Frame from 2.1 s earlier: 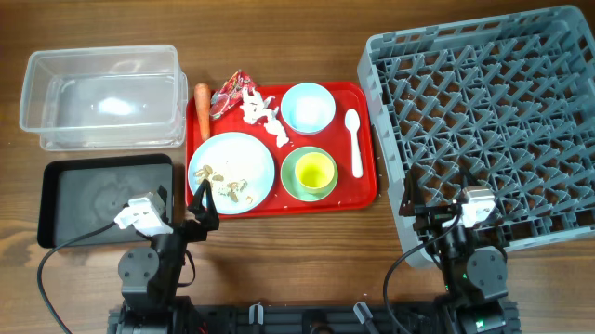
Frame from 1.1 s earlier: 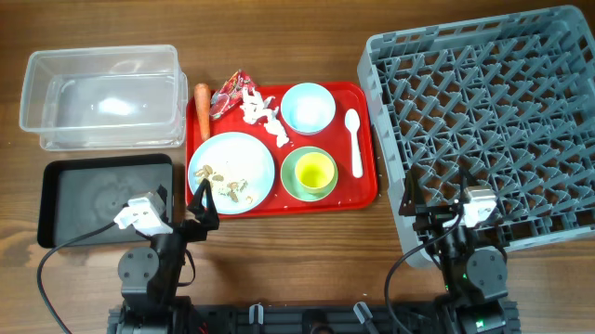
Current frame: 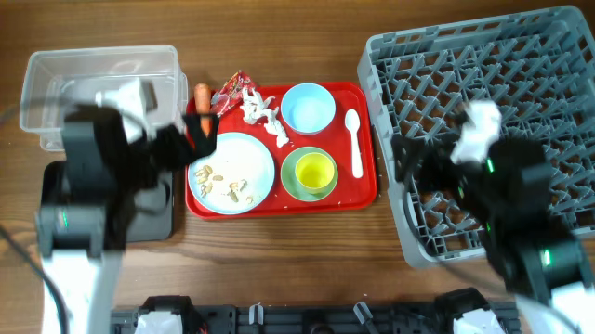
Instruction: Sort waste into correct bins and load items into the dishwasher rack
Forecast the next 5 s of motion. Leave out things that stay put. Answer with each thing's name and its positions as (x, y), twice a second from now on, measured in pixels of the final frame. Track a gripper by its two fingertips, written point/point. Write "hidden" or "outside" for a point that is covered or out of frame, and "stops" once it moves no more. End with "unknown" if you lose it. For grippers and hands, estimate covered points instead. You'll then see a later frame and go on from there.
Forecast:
yellow cup: (314, 171) (314, 171) (314, 171) (292, 135) (280, 103) (285, 98) (290, 99) (290, 100) (296, 105) (404, 108) (449, 173)
robot's left gripper: (174, 131)/(217, 116) (248, 134)/(283, 124) (293, 161)/(307, 162) (287, 161)/(287, 161) (256, 107)/(256, 107) (273, 109)/(273, 108) (276, 109)/(276, 109) (276, 110)/(276, 110) (273, 117)/(280, 95) (240, 113)/(260, 90) (229, 116)/(255, 94)
robot's right gripper: (389, 136)/(440, 134) (364, 122)/(409, 126) (379, 130)/(426, 140) (380, 130)/(427, 141) (333, 115)/(365, 98) (285, 131)/(297, 101) (283, 130)/(292, 98) (282, 129)/(293, 92) (288, 123)/(294, 99) (412, 119)/(434, 127) (444, 165)/(473, 179)

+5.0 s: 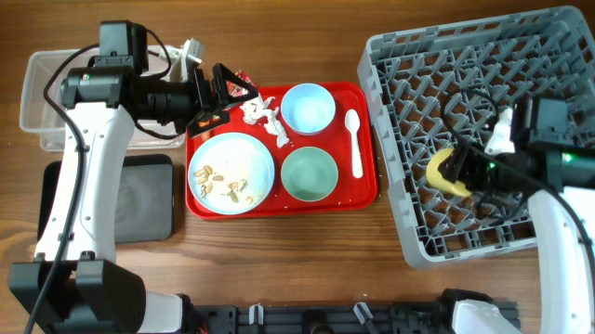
yellow cup: (450, 173) (441, 175) (432, 178) (427, 179) stops
green bowl: (309, 173) (309, 173) (309, 173) (313, 171) (322, 164) (369, 137) (424, 106) (480, 75) (472, 76) (455, 84) (445, 88)
robot's left gripper: (230, 116)/(256, 94) (229, 120)/(255, 97) (175, 124)/(208, 95) (111, 140)/(148, 101) stops
robot's right gripper: (444, 167)/(472, 181) (413, 158)/(455, 173) (343, 141)/(377, 140) (333, 160)/(352, 161) (347, 163)/(347, 163) (455, 110)/(455, 110) (526, 66)/(527, 66) (507, 73)/(507, 73) (451, 72)/(478, 63) (337, 107)/(370, 92) (321, 108)/(347, 113)

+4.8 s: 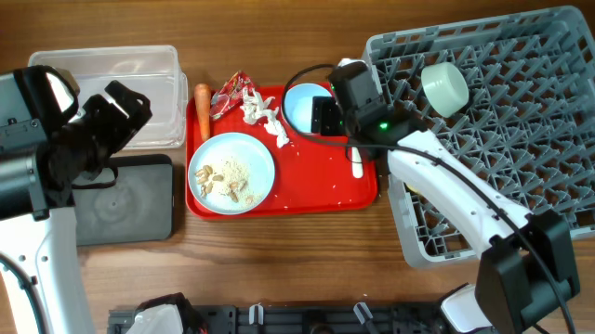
light blue bowl: (308, 109) (330, 99) (353, 90) (440, 78) (571, 65) (541, 86) (510, 94) (500, 96) stops
white plastic spoon: (354, 142) (354, 142) (354, 142) (354, 142) (354, 142) (354, 142) (354, 142) (354, 142) (354, 142) (350, 142) (352, 116)
robot's right gripper: (318, 106)/(351, 107) (323, 116)/(342, 124) (354, 118)/(354, 118) (536, 75)/(537, 75) outside (570, 77)/(573, 77) (486, 62)/(518, 51) (409, 56)/(456, 39) (337, 128)/(357, 128) (345, 140)/(361, 140) (348, 122)/(351, 122)

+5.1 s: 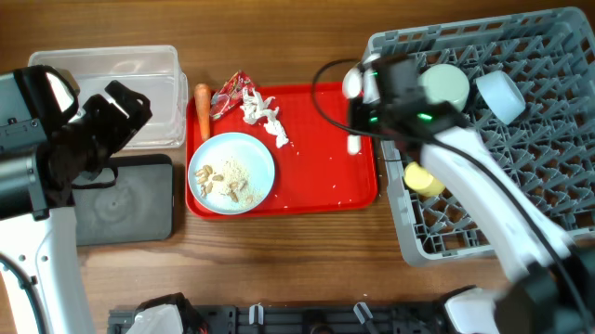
white plastic spoon: (353, 109) (404, 95) hidden hidden hidden hidden hidden hidden hidden hidden hidden
robot's left gripper: (110, 140)/(147, 101) (110, 140)/(147, 101) (110, 140)/(147, 101) (110, 140)/(147, 101) (110, 140)/(147, 101) (109, 140)/(146, 101) (109, 140)/(146, 101) (109, 140)/(146, 101) (109, 140)/(146, 101) (206, 90)/(247, 68) (245, 112)/(276, 102)
robot's right gripper: (360, 105)/(363, 104) (397, 101)/(409, 97) (324, 117)/(348, 110) (315, 124)/(343, 116) (346, 133)/(400, 102) (396, 171)/(458, 146) (416, 165)/(469, 160) (410, 172)/(459, 168) stops

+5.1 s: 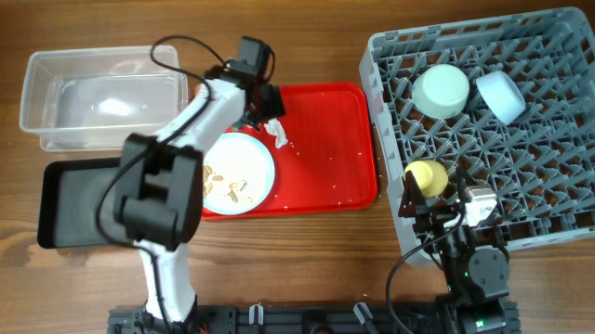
crumpled white napkin: (263, 115) (242, 102) hidden (147, 98) stops
red snack wrapper: hidden (238, 100) (240, 100) (240, 100) hidden hidden hidden hidden hidden (262, 111) (272, 111)
robot's left gripper: (249, 120)/(277, 112) (240, 96)/(241, 96) (123, 88)/(145, 72) (208, 73)/(244, 64) (230, 99)/(259, 106) (238, 99)/(260, 108) (263, 117)/(263, 117) (251, 83)/(289, 94) (230, 106)/(265, 110) (247, 111)/(264, 113) (257, 113)/(257, 113)

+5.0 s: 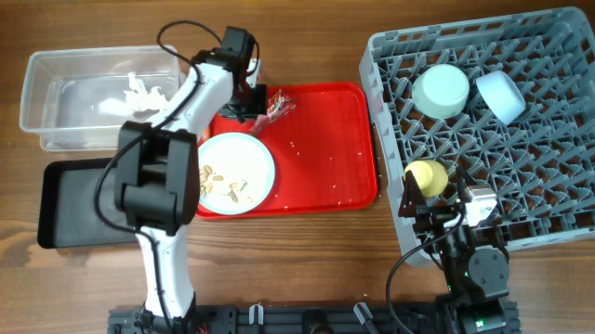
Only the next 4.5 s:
red snack wrapper: (272, 111) (271, 113) hidden (139, 105) (141, 122) stops
orange carrot: (203, 111) (203, 111) (203, 111) (203, 111) (203, 111) (206, 110) (210, 109) (179, 139) (148, 168) (124, 191)
robot's left gripper: (257, 113)/(257, 113) (276, 106)/(276, 106) (219, 60)/(219, 60) (126, 75)/(155, 63) (203, 88)/(229, 83) (198, 109)/(225, 105) (205, 110)/(215, 109) (182, 71)/(191, 68) (124, 143)/(132, 137) (118, 198)/(127, 179)

